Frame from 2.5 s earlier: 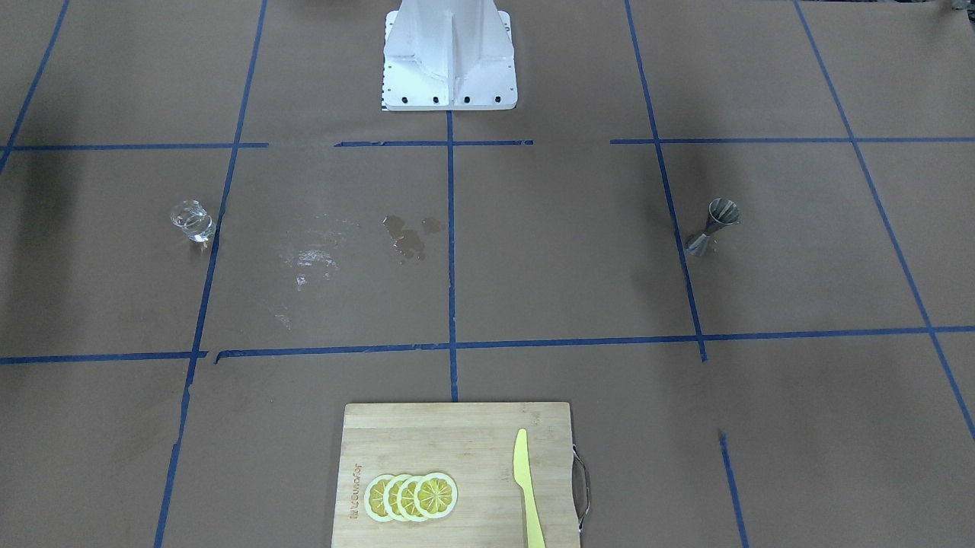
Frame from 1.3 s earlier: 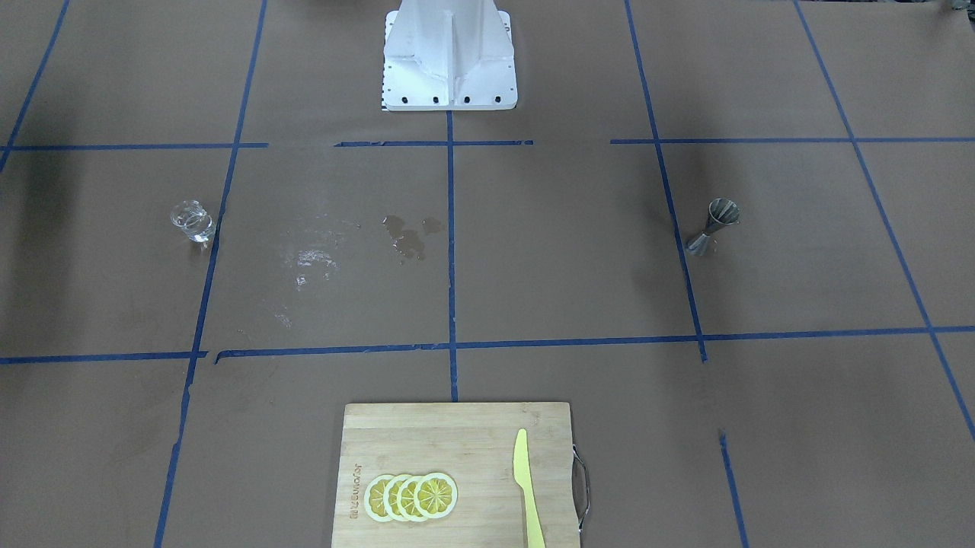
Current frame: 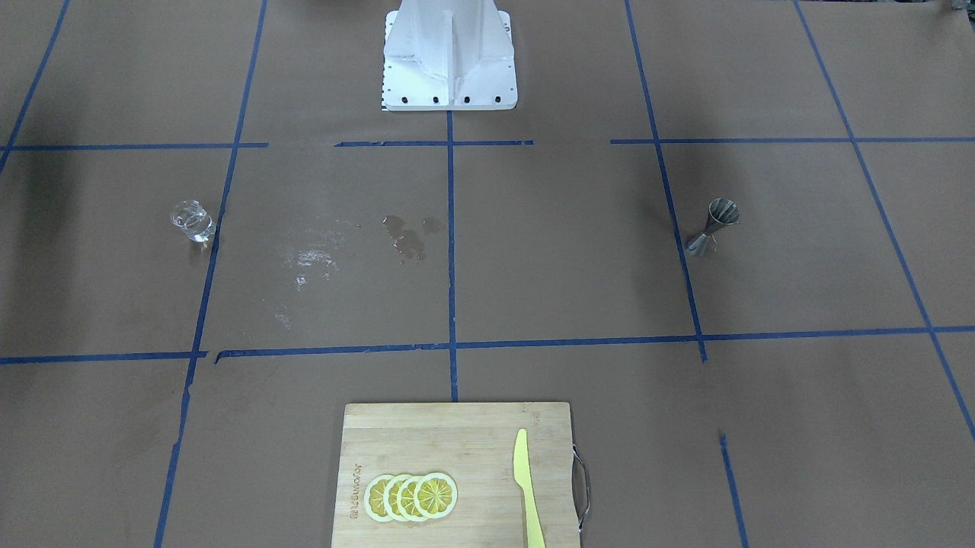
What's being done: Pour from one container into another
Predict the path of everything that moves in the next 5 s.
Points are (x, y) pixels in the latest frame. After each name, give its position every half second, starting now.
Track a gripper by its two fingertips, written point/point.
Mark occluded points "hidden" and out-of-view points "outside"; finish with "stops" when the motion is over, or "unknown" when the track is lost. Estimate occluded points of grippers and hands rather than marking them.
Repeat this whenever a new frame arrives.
robot's left gripper: outside outside outside/(969, 162) (932, 200)/(873, 177) (821, 217)/(762, 198) (775, 210)/(721, 207) (765, 196)/(713, 196) (760, 193)/(709, 194) (756, 199)/(705, 201) (737, 214)/(688, 216) (731, 224)/(682, 227)

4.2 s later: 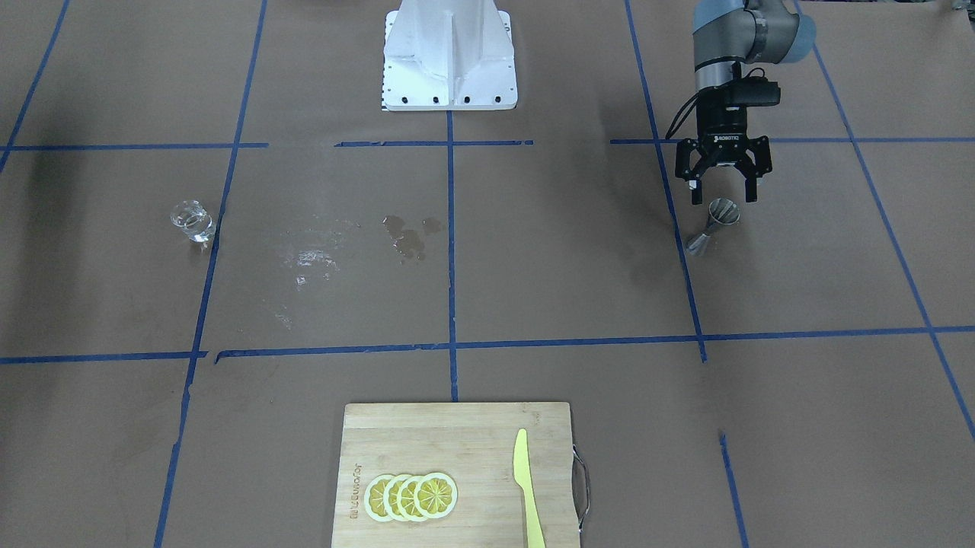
robot's left gripper: (750, 204)/(700, 206) (731, 219)/(683, 222) (731, 227)/(683, 230) (734, 229)/(687, 233) (736, 233)/(691, 235) (729, 236)/(685, 239) (731, 238)/(688, 241) (732, 238)/(692, 241) (730, 240)/(697, 242) stops

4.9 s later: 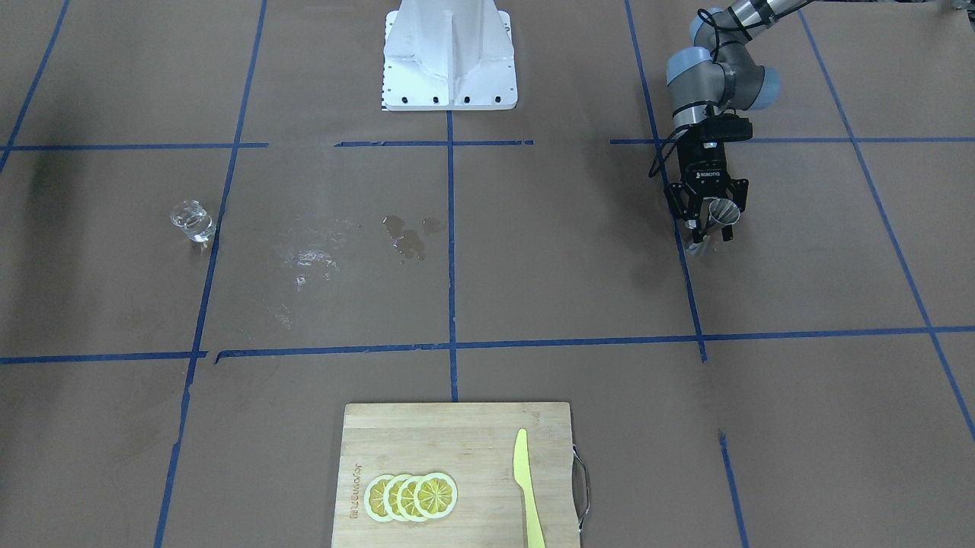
steel double-cone jigger: (713, 225) (716, 221) (719, 217) (713, 203) (658, 195) (599, 187) (540, 179) (504, 186) (471, 194) (451, 200) (450, 201)
robot's left gripper: (728, 241)/(700, 243) (726, 243)/(710, 244) (722, 236)/(710, 237) (712, 222)/(699, 221) (664, 210)/(651, 208) (593, 203)/(581, 199) (537, 202)/(526, 197) (502, 208)/(491, 203) (466, 216)/(457, 210) (446, 226)/(438, 219) (443, 227)/(435, 220)
robot's right gripper: outside outside outside outside outside outside (56, 247)/outside (155, 214)/(96, 239) (204, 184)/(150, 206) (236, 193)/(182, 207) (224, 183)/(169, 189)

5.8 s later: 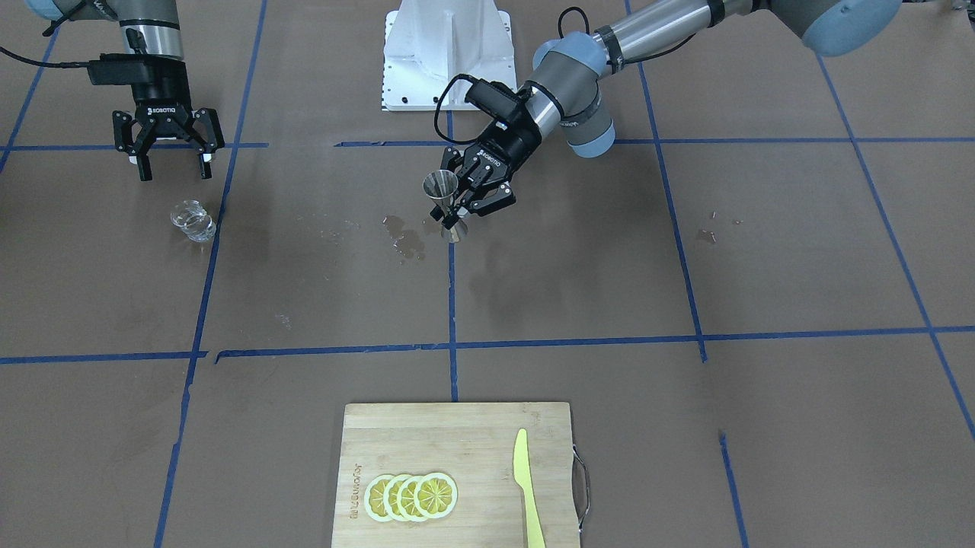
robot's right gripper: (205, 182)/(149, 183) (209, 188)/(155, 190) (222, 197)/(170, 199) (224, 203)/(173, 204) (217, 209)/(166, 209) (221, 215)/(169, 215) (219, 223)/(168, 222) (217, 226)/(166, 225) (216, 227)/(167, 226) (217, 227)/(168, 226) (230, 231)/(181, 231)

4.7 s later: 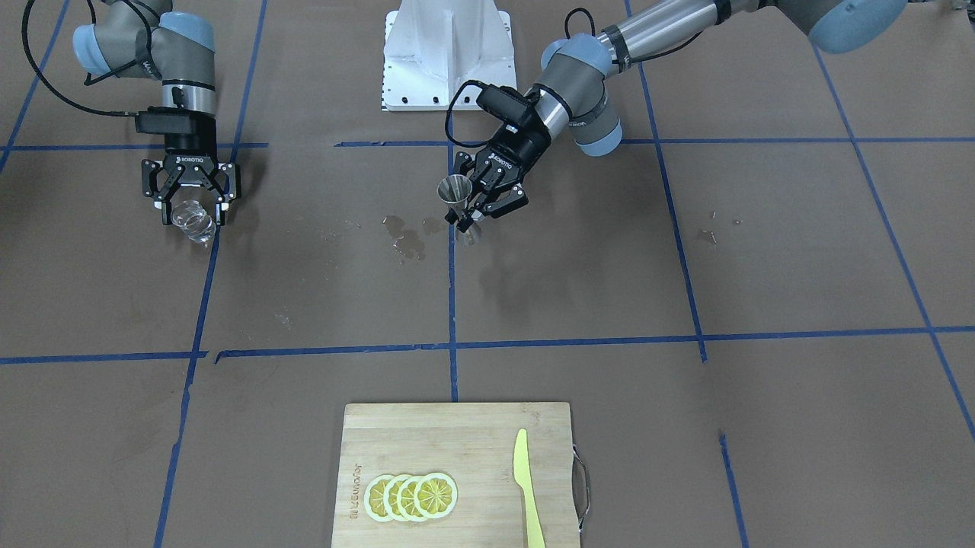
steel double-cone jigger: (462, 205) (462, 205) (462, 205) (462, 205) (462, 205) (463, 204) (466, 196) (470, 186) (459, 190) (450, 195) (445, 199)
small clear glass cup: (193, 222) (198, 222) (202, 222) (205, 217) (238, 208) (288, 198) (333, 184) (375, 170) (390, 166) (400, 160) (403, 155)
robot's left gripper: (459, 231)/(450, 224) (459, 231)/(450, 224) (459, 230)/(450, 224) (459, 230)/(450, 224) (459, 230)/(450, 223) (459, 229)/(450, 223) (465, 225)/(456, 218) (467, 210)/(458, 203) (453, 213)/(444, 206) (445, 221)/(436, 214) (443, 223)/(435, 216)
robot's right gripper: (221, 228)/(172, 227) (232, 234)/(186, 234) (226, 240)/(188, 241) (222, 238)/(193, 239) (238, 226)/(207, 229) (304, 218)/(272, 223) (373, 203)/(341, 208) (398, 193)/(364, 199) (414, 189)/(378, 193) (422, 181)/(386, 184) (419, 179)/(383, 181)

